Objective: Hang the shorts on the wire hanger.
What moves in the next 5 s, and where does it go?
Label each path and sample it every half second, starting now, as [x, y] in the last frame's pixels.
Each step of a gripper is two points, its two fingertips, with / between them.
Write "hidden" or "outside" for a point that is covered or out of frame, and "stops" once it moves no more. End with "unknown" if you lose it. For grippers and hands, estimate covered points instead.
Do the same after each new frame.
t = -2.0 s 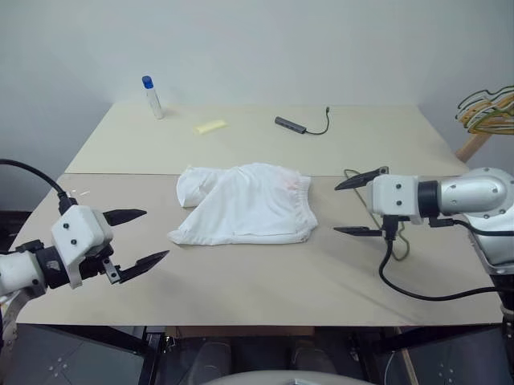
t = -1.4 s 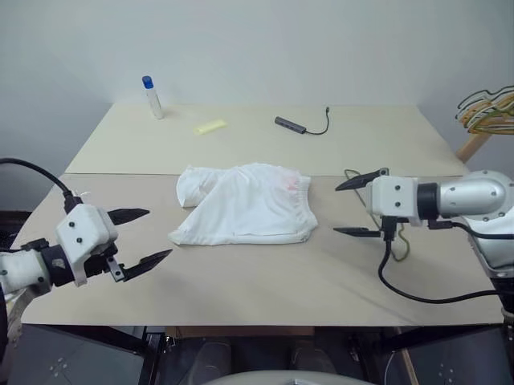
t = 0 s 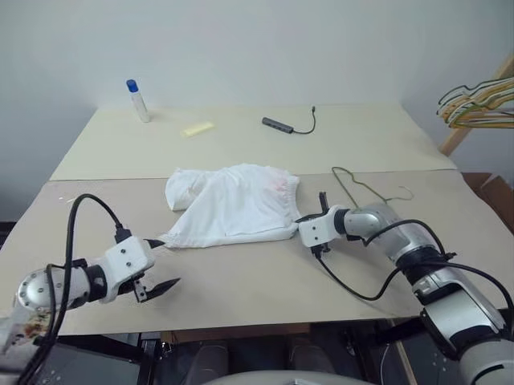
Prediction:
white shorts: [235, 207] [235, 208] [234, 214] [231, 226] [234, 253] [229, 267] [227, 271] [226, 276] stops
green wire hanger: [373, 198] [373, 198] [373, 198] [374, 198] [374, 198] [374, 198] [370, 200] [366, 202] [365, 202] [361, 203] [349, 180]
left gripper: [165, 242]/[181, 278] [174, 232]/[187, 258] [175, 246]/[182, 260] [154, 278]/[156, 282] [165, 331]/[165, 335] [154, 376]/[156, 381] [168, 303]/[173, 326] [181, 230]/[191, 271] [202, 201]/[214, 243] [207, 204]/[219, 247] [216, 159]/[242, 160]
right gripper: [295, 221]/[299, 227] [295, 222]/[298, 227] [300, 231]/[301, 235] [310, 247]/[312, 252] [331, 276]/[333, 280] [327, 287]/[329, 291] [327, 250]/[329, 253] [327, 213]/[329, 215] [338, 210]/[344, 214] [350, 210]/[352, 217] [340, 193]/[341, 198]

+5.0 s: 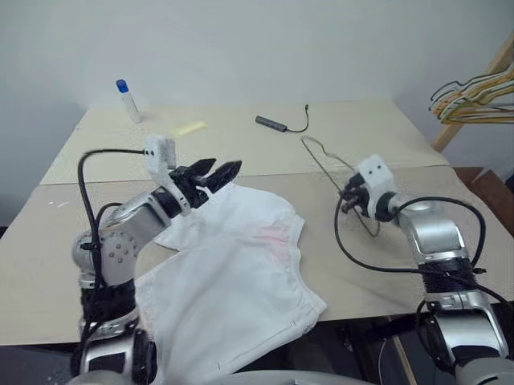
white shorts: [226, 277] [226, 277] [226, 277] [226, 277] [226, 277] [226, 277] [226, 277] [226, 277] [227, 277] [215, 279] [214, 279]
green wire hanger: [349, 180] [286, 140] [274, 138] [264, 138] [226, 129] [210, 120] [213, 124] [217, 118] [312, 164] [369, 253] [365, 269]
left gripper: [216, 159]/[242, 160] [258, 123]/[264, 125] [259, 128]/[263, 130] [252, 130]/[254, 133] [195, 122]/[198, 126] [163, 110]/[165, 114] [167, 115]/[169, 119] [196, 136]/[196, 155] [194, 197]/[204, 230] [216, 190]/[223, 226] [219, 190]/[225, 227]
right gripper: [340, 193]/[341, 198] [291, 171]/[292, 174] [283, 171]/[284, 174] [295, 167]/[284, 186] [309, 195]/[303, 221] [270, 213]/[276, 237] [263, 220]/[263, 233] [261, 220]/[261, 225] [325, 234]/[326, 237] [394, 320]/[394, 324] [390, 333]/[391, 336]

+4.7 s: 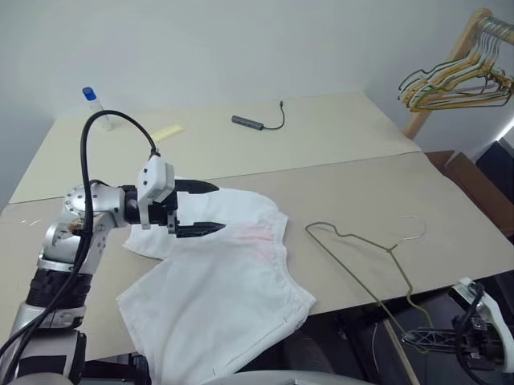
white shorts: [213, 279] [215, 278] [218, 277] [219, 277] [219, 276] [223, 266] [221, 259] [209, 267] [207, 271] stops
green wire hanger: [376, 270] [358, 268] [345, 263] [334, 257] [323, 250] [316, 211] [299, 179] [259, 184] [243, 194] [238, 197] [236, 198]
left gripper: [220, 188]/[226, 225] [218, 191]/[224, 227] [216, 195]/[223, 231] [215, 199]/[223, 235] [214, 203]/[222, 238] [218, 202]/[227, 237] [208, 168]/[220, 205] [192, 129]/[200, 169] [201, 158]/[199, 188] [202, 177]/[202, 199] [196, 181]/[202, 196]
right gripper: [401, 336]/[402, 339] [383, 331]/[384, 334] [371, 324]/[372, 327] [367, 313]/[368, 316] [363, 302]/[364, 306] [343, 261]/[344, 264] [325, 231]/[326, 234] [300, 226]/[301, 228] [291, 228]/[292, 231] [288, 229]/[289, 232] [286, 222]/[284, 229]

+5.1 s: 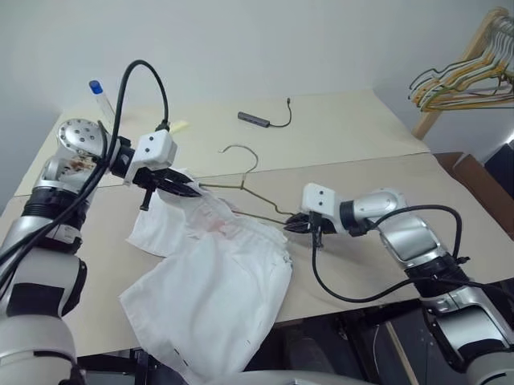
white shorts: [206, 271] [205, 270] [205, 270] [204, 269] [211, 268] [226, 267] [239, 266] [245, 253] [245, 254] stops
green wire hanger: [235, 198] [234, 193] [233, 189] [232, 186] [230, 187] [230, 192] [230, 197] [236, 192] [237, 189] [239, 189] [241, 188]
right gripper: [285, 221]/[284, 229] [286, 232]/[278, 241] [287, 242]/[273, 253] [278, 250]/[272, 255] [287, 244]/[286, 247] [305, 230]/[305, 232] [320, 217]/[320, 219] [291, 183]/[292, 185] [288, 180]/[284, 186] [293, 189]/[286, 205] [289, 189]/[276, 203]

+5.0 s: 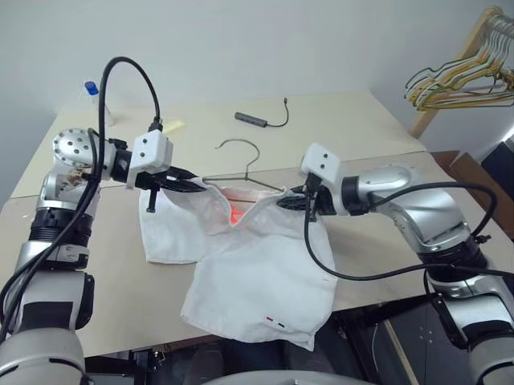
white shorts: [247, 257] [244, 249] [301, 233] [401, 206] [454, 204] [464, 214] [466, 218] [464, 217] [461, 215] [460, 213] [483, 243]
green wire hanger: [241, 188] [256, 175] [338, 164] [478, 143] hidden hidden hidden hidden hidden hidden hidden
left gripper: [199, 177]/[207, 189] [201, 137]/[207, 175] [194, 116]/[210, 154] [206, 116]/[224, 153] [211, 116]/[227, 154] [212, 124]/[229, 162] [211, 123]/[224, 164] [208, 121]/[221, 162] [204, 120]/[218, 160] [188, 137]/[207, 173] [166, 181]/[191, 210]
right gripper: [289, 189]/[276, 203] [290, 194]/[288, 198] [356, 190]/[357, 193] [466, 171]/[468, 176] outside outside outside outside outside [421, 87]/[466, 81] [353, 146]/[368, 161]

